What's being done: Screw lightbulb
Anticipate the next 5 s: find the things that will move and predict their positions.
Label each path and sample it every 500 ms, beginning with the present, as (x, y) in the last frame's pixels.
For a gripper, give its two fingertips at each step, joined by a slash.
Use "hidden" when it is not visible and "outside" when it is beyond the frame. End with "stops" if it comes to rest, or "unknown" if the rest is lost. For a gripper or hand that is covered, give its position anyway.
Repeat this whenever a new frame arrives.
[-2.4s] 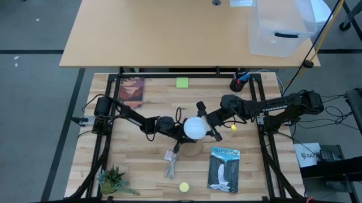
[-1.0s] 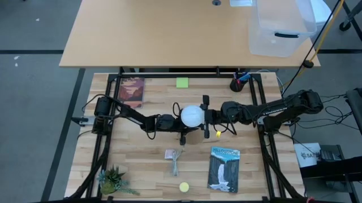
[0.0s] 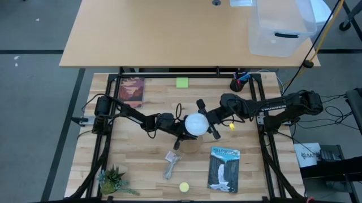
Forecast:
white light bulb: (196, 125) (194, 122) (194, 116) (191, 110) (189, 104) (187, 104) (189, 108) (191, 112) (193, 117) (196, 120) (195, 121)
lamp socket with round wooden base: (192, 139) (192, 138) (192, 131) (190, 126) (188, 121) (187, 121) (188, 125) (190, 130) (191, 135) (191, 137) (191, 138)
robot's left gripper: (195, 143)/(195, 144) (197, 138)/(196, 139) (197, 128)/(197, 129) (195, 121)/(196, 122) (194, 118)/(195, 119) (194, 119)/(195, 120) (195, 123)/(196, 124) (197, 129)/(197, 130) (196, 139)/(196, 140) stops
robot's right gripper: (193, 131)/(189, 122) (192, 129)/(188, 115) (195, 127)/(193, 113) (190, 120)/(193, 107) (183, 112)/(190, 101) (184, 108)/(191, 97) (183, 110)/(188, 101) (186, 113)/(186, 104) (191, 120)/(187, 111) (193, 124)/(189, 115) (192, 127)/(187, 117)

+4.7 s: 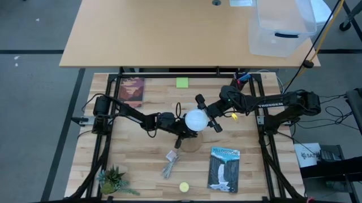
white light bulb: (196, 120) (193, 122) (192, 119) (191, 115) (190, 112) (189, 111) (190, 112) (193, 109) (197, 106) (202, 104) (206, 111)
lamp socket with round wooden base: (191, 138) (191, 138) (191, 136) (190, 133) (189, 130) (188, 129) (189, 130) (191, 133) stops
robot's left gripper: (195, 141)/(195, 142) (195, 141)/(195, 142) (196, 136)/(196, 137) (195, 128)/(195, 129) (194, 124)/(194, 125) (194, 124)/(194, 125) (195, 128)/(195, 129) (196, 135)/(196, 136) (197, 133)/(197, 134) (195, 129)/(197, 138) (183, 124)/(184, 135)
robot's right gripper: (194, 125)/(189, 116) (192, 128)/(187, 116) (191, 129)/(186, 115) (187, 125)/(187, 111) (185, 117)/(190, 104) (181, 117)/(184, 106) (183, 116)/(185, 109) (186, 113)/(186, 105) (191, 98)/(192, 92) (200, 108)/(201, 102) (205, 116)/(207, 111)

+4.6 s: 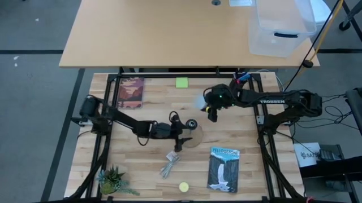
white light bulb: (203, 103) (207, 113) (210, 120) (211, 120) (212, 120) (212, 120) (212, 121) (212, 121) (212, 123) (212, 128) (213, 129)
robot's left gripper: (193, 129)/(194, 139) (179, 121)/(181, 132) (163, 114)/(165, 119) (157, 119)/(158, 119) (155, 119)/(155, 119) (155, 121)/(155, 121) (149, 121)/(149, 121) (145, 119)/(145, 119) stops
robot's right gripper: (202, 109)/(203, 104) (206, 119)/(208, 114) (208, 127)/(210, 122) (209, 126)/(212, 122) (211, 127)/(214, 123) (211, 128)/(214, 124) (211, 129)/(213, 124) (212, 129)/(214, 124) (211, 132)/(213, 125) (211, 132)/(212, 121) (230, 119)/(230, 108)

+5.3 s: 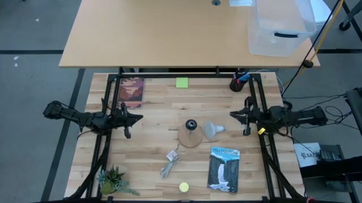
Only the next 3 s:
white light bulb: (213, 130) (215, 136) stops

